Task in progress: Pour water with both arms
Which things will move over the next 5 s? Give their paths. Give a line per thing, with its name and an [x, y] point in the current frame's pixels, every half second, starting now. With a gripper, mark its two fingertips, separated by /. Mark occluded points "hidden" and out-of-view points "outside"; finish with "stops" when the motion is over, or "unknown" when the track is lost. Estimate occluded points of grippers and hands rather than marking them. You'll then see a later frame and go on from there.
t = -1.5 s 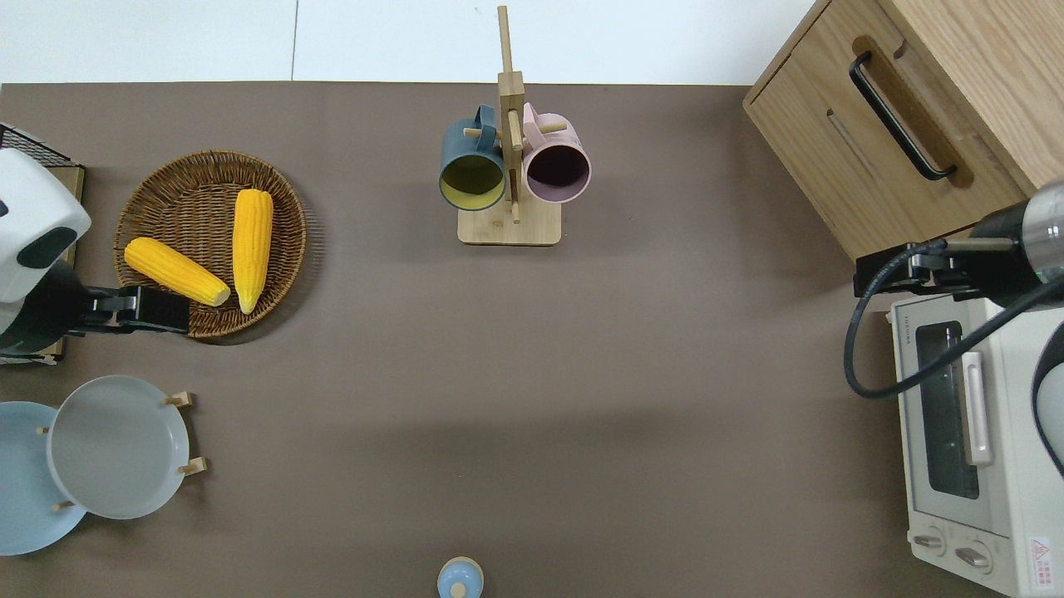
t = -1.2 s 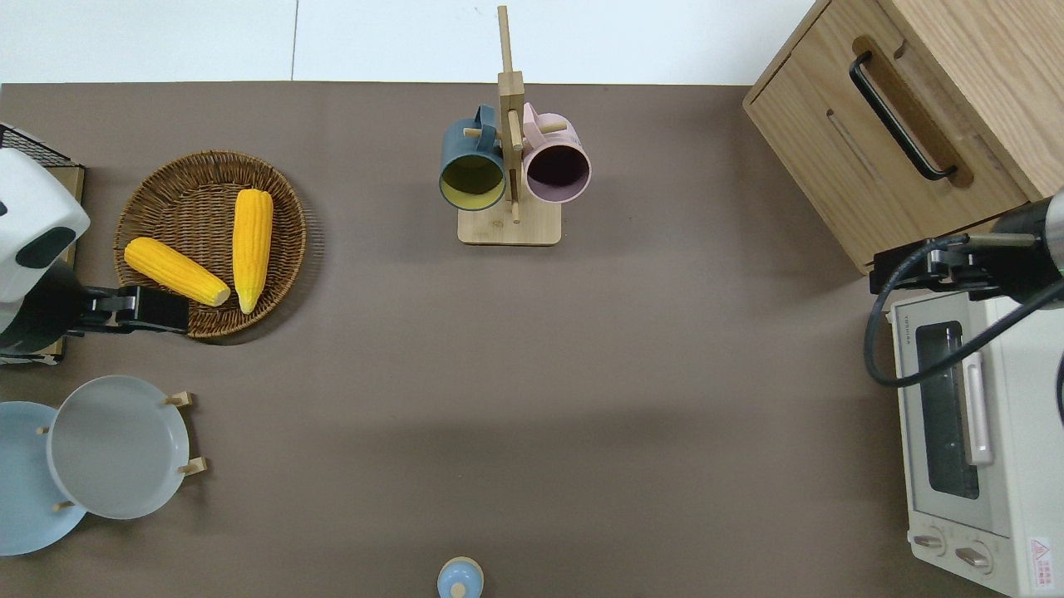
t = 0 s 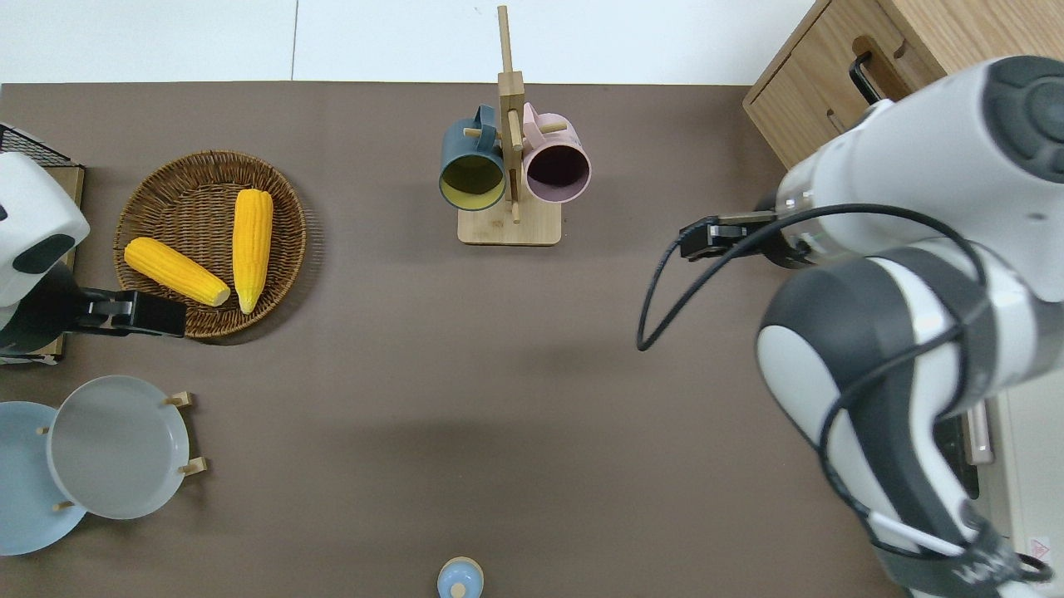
pink mug: [555, 159] [555, 159] [555, 159] [555, 159] [555, 159] [555, 159] [555, 158] [557, 155] [574, 144] [592, 133] [628, 123]
left gripper: [184, 312]/[184, 324] [139, 317]/[140, 329] [93, 322]/[96, 333] outside outside outside outside outside outside outside outside
right gripper: [683, 234]/[687, 251] [622, 231]/[633, 247] [562, 228]/[579, 243] [557, 212]/[583, 201] [560, 179]/[590, 169] [566, 170]/[595, 162] [574, 168]/[590, 163] [575, 165]/[592, 160] [594, 156]/[610, 149] [615, 146]/[630, 138] [655, 135]/[670, 126]

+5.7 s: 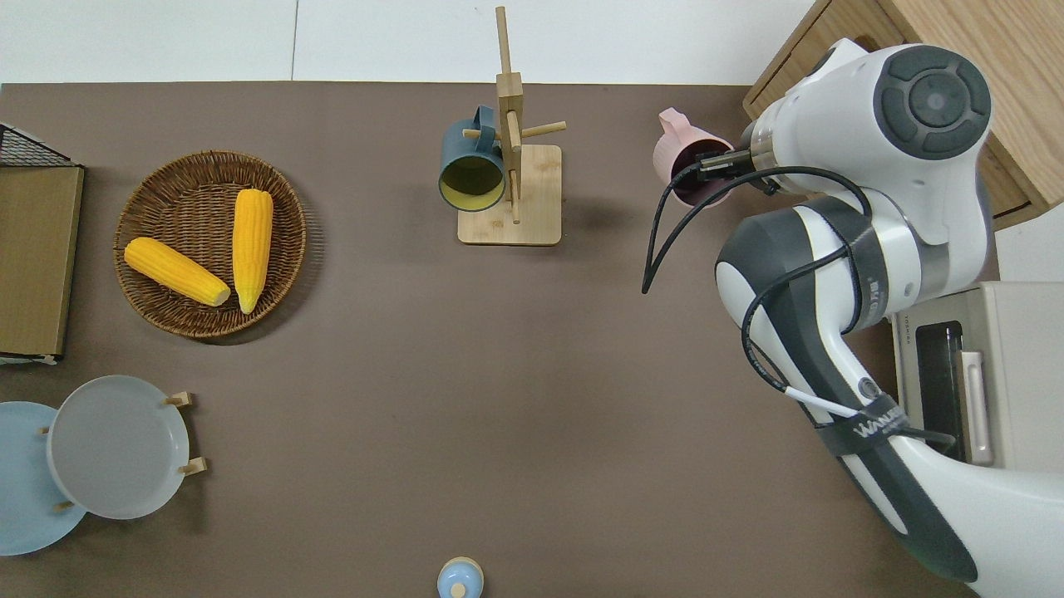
pink mug: [693, 161] [685, 233] [601, 293] [498, 331] [401, 355] [389, 350] stops
white and clear water bottle: hidden hidden hidden hidden [17, 294] [51, 314] [116, 342] [218, 380] [275, 400] [332, 421] [363, 432]
left gripper: outside outside outside outside [32, 277]/[38, 309] [82, 309]/[83, 334] [158, 344]/[152, 367] [259, 384]/[247, 406] [315, 408]/[303, 424] [371, 432]/[358, 443] [401, 442]/[388, 449]
right gripper: [721, 169]/[735, 159] [708, 239]/[723, 233] [620, 300]/[636, 299] [514, 341]/[530, 344] [414, 369]/[429, 374] [401, 364]/[421, 371] [434, 332]/[457, 332] [539, 273]/[559, 259] [649, 268]/[663, 266] [758, 263]/[768, 274] [837, 267]/[841, 285]

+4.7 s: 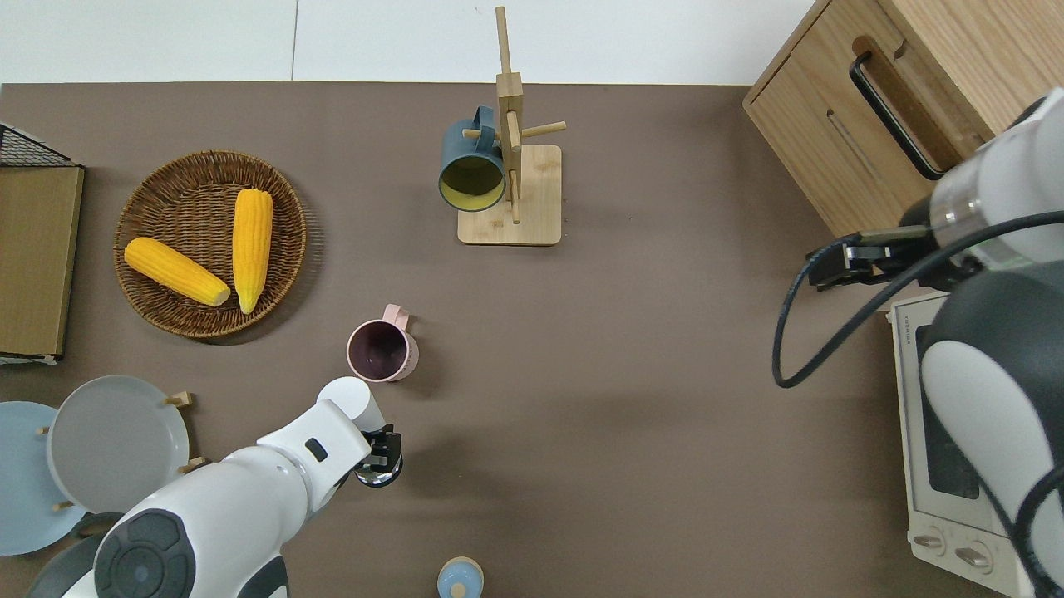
left gripper: [397, 444]/[384, 452] [405, 441]/[391, 446] [408, 432]/[395, 434] [406, 414]/[394, 418] [405, 407]/[392, 415] [404, 406]/[391, 418] [404, 406]/[390, 421] [403, 403]/[388, 422] [400, 401]/[386, 421] stops
right gripper: [810, 261]/[816, 277] [861, 273]/[862, 291] [887, 281]/[885, 300] [873, 284]/[872, 302] [864, 286]/[863, 304] stops

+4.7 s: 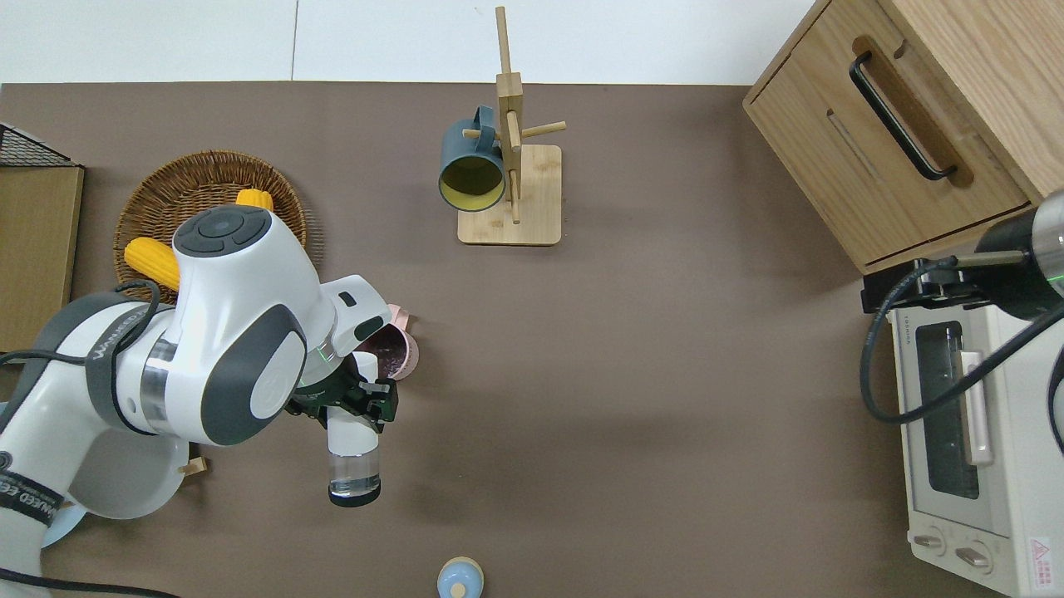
white and clear water bottle: [352, 429] [352, 427] [351, 426] [351, 425] [351, 425] [351, 425] [359, 427] [370, 428] [314, 403] [253, 376] hidden
left gripper: [396, 399]/[382, 419] [395, 397]/[382, 417] [394, 396]/[381, 416] [394, 395]/[381, 415] [394, 396]/[381, 415] [394, 397]/[381, 415] [400, 410]/[386, 422] [407, 426]/[394, 431] [350, 403]/[338, 411] [289, 377]/[277, 388] outside

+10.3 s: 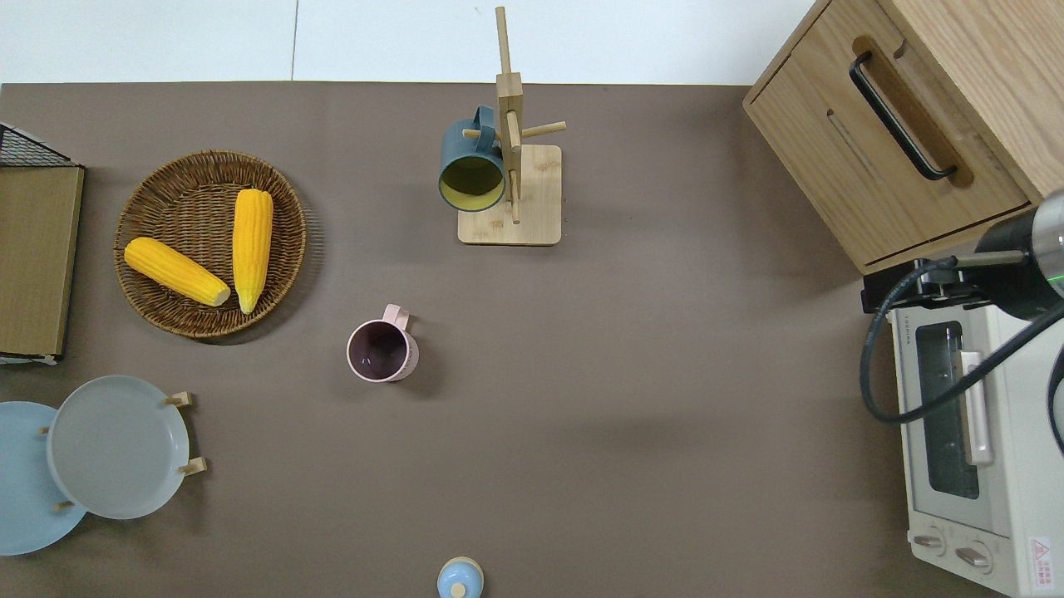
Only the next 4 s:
left gripper: outside outside outside outside [146, 262]/[150, 277] [204, 274]/[202, 289] [229, 279]/[224, 294] stops

